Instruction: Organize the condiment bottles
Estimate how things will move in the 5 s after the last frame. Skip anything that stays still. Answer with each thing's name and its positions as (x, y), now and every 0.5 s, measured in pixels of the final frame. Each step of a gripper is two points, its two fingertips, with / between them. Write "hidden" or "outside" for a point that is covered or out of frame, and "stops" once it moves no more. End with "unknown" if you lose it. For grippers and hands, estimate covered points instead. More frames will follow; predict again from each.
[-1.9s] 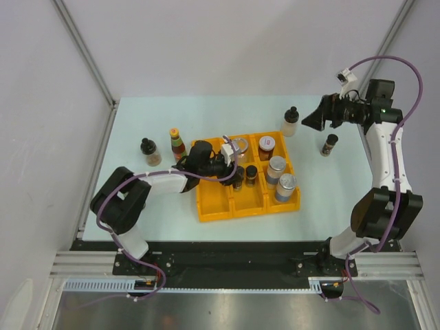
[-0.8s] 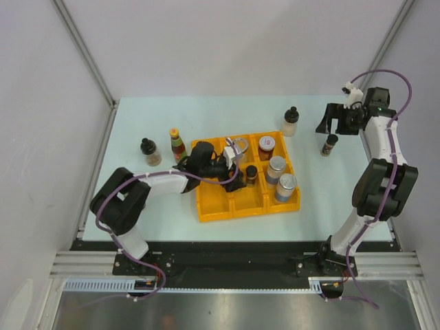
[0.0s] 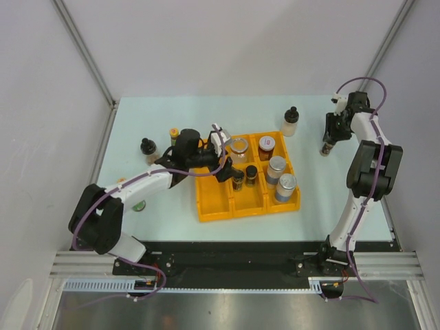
small dark spice jar: (328, 145) (321, 135) (292, 129) (265, 174) (255, 190) (251, 197) stops
robot's left gripper: (228, 154)/(239, 171) (212, 148)/(225, 164) (201, 145)/(215, 159) (191, 138)/(207, 153) (190, 141)/(205, 157) (190, 140)/(205, 156) (190, 140)/(205, 156) (178, 131)/(196, 145) (177, 133)/(192, 142) (179, 134)/(185, 137) (178, 125)/(184, 128)
robot's right gripper: (325, 140)/(333, 140) (322, 138)/(332, 137) (287, 127)/(296, 120) (257, 175)/(262, 166) (241, 192)/(244, 183) (243, 198)/(246, 189) (245, 203)/(249, 186) (248, 191)/(254, 165) (261, 171)/(272, 147) (263, 169)/(275, 146) (264, 167)/(276, 144)

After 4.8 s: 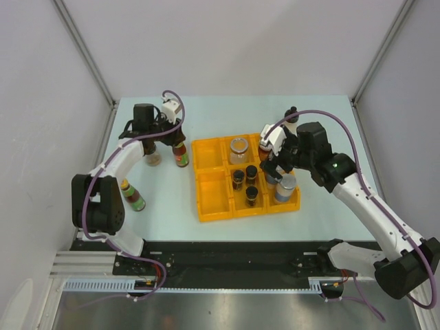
yellow-capped sauce bottle: (179, 150) (181, 124) (193, 132) (206, 140) (210, 143) stops
black-capped white shaker bottle: (290, 122) (290, 122) (290, 122) (290, 122) (290, 122) (289, 122) (295, 118) (287, 118) (244, 145) (226, 177) (223, 181)
robot's left gripper: (179, 134)/(185, 137) (180, 106)/(186, 110) (212, 120)/(217, 124) (213, 126)/(218, 130) (213, 122)/(223, 131) (210, 115)/(224, 127) (171, 112)/(190, 124) (124, 145)/(147, 152) (118, 172)/(141, 181) (115, 181)/(137, 190) (110, 177)/(133, 185)
robot's right gripper: (263, 169)/(275, 146) (271, 151)/(289, 132) (295, 130)/(318, 119) (297, 110)/(319, 103) (285, 108)/(305, 103) (280, 118)/(298, 113) (287, 121)/(300, 118) (293, 94)/(309, 89) (233, 156)/(242, 141) (216, 178)/(222, 163) (213, 183)/(219, 169)

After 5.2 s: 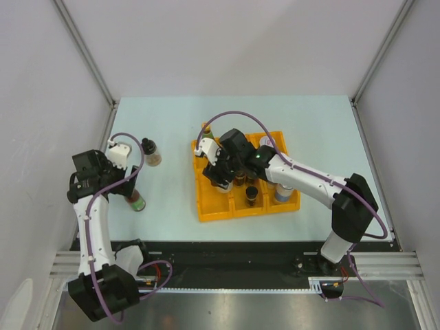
small dark spice jar: (252, 196) (252, 196) (251, 196) (251, 196) (251, 196) (248, 194) (245, 193) stops
yellow-capped sauce bottle: (133, 196) (132, 195) (134, 192) (137, 186) (140, 180) (150, 172) (157, 168) (160, 166) (162, 167) stops
black-capped white shaker bottle: (222, 181) (219, 183) (217, 183) (216, 182) (215, 181) (213, 179) (211, 177) (210, 176) (207, 183) stops
robot's left gripper: (111, 178)/(133, 185) (126, 185)/(135, 188) (127, 185)/(136, 188) (129, 181)/(138, 184) (135, 168)/(143, 172) (147, 158)/(154, 163) (155, 152)/(162, 158) (158, 150)/(165, 155) (160, 150)/(167, 155) stops
robot's right gripper: (212, 183)/(218, 168) (208, 184)/(213, 169) (204, 183)/(209, 168) (206, 182)/(212, 168) (206, 182)/(212, 169) (203, 180)/(210, 167) (201, 179)/(207, 165) (199, 177)/(205, 164) (198, 178)/(205, 165) (197, 190)/(202, 177) (203, 195)/(209, 176)

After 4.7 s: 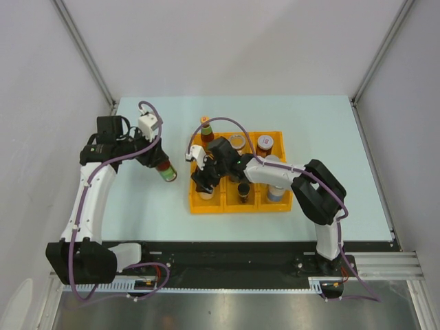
yellow-capped sauce bottle: (164, 168) (170, 162) (189, 149) (202, 142) (204, 145) stops
robot's left gripper: (162, 152)/(168, 157) (168, 148)/(174, 153) (189, 128)/(194, 134) (204, 127)/(210, 133) (205, 135)/(211, 140) (208, 137)/(213, 143) (205, 132)/(217, 145) (191, 116)/(206, 130) (143, 132)/(161, 140) (139, 140)/(156, 148) (143, 147)/(152, 151)
robot's right gripper: (197, 190)/(202, 176) (207, 187)/(212, 166) (224, 167)/(230, 141) (246, 158)/(254, 133) (245, 161)/(253, 137) (245, 163)/(253, 138) (246, 163)/(253, 138) (245, 163)/(253, 138) (240, 169)/(247, 144) stops

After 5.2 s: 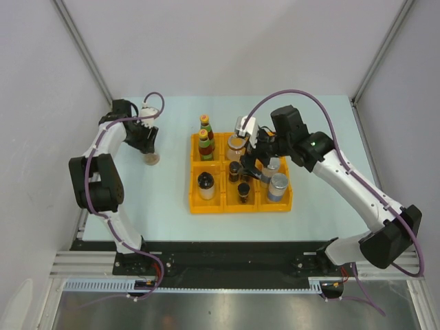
black-capped white shaker bottle: (206, 186) (207, 185) (207, 185) (208, 178) stops
black-capped tan shaker bottle: (150, 153) (153, 157) (156, 161) (159, 164) (165, 168) (188, 185) (200, 192) (205, 192) stops
robot's left gripper: (143, 146)/(153, 151) (143, 144)/(154, 150) (146, 151)/(157, 159) (148, 156)/(159, 164) (154, 160)/(163, 170) (182, 177)/(187, 189) (194, 182)/(200, 194) (199, 182)/(205, 194) (201, 184)/(207, 198) (202, 179)/(209, 200) (153, 121)/(173, 140)
robot's right gripper: (238, 172)/(244, 148) (212, 193)/(216, 169) (204, 189)/(213, 167) (206, 179)/(217, 158) (202, 183)/(211, 161) (239, 138)/(253, 117) (277, 128)/(295, 111) (276, 132)/(293, 115) (276, 133)/(293, 117) (277, 133)/(294, 116) (320, 123)/(346, 112)

